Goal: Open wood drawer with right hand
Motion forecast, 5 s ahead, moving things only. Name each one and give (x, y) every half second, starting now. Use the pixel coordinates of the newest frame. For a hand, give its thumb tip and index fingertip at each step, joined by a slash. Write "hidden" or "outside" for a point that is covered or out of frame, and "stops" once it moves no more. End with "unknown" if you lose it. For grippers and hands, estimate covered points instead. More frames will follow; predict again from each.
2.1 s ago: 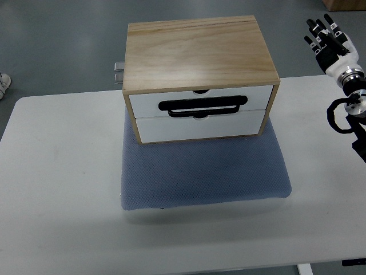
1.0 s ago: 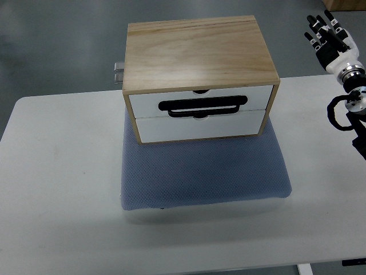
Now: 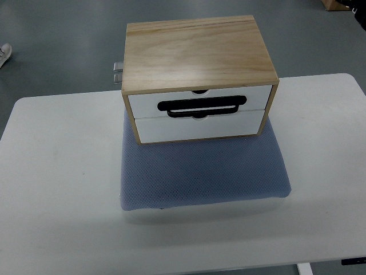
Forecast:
black and white robot hand: outside outside (256, 28)/(220, 10) (235, 73)/(187, 40) (217, 109)/(171, 78) (211, 126)/(173, 94) (213, 136)/(176, 105) (212, 138)/(178, 107) (213, 139)/(181, 108) (213, 140)/(182, 108) (214, 145)/(182, 114)

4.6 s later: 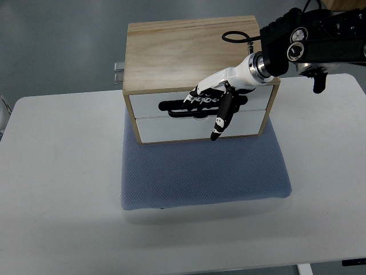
white-fronted wooden drawer with black handle: (201, 101) (201, 106) (202, 113) (202, 118) stops
black and white robot hand: (213, 140)/(182, 108) (215, 147)/(182, 116) (218, 158)/(182, 129) (219, 169)/(179, 142) (218, 176)/(172, 150) (219, 180)/(173, 154) (221, 182)/(173, 156) (191, 142)/(135, 105) outside outside outside

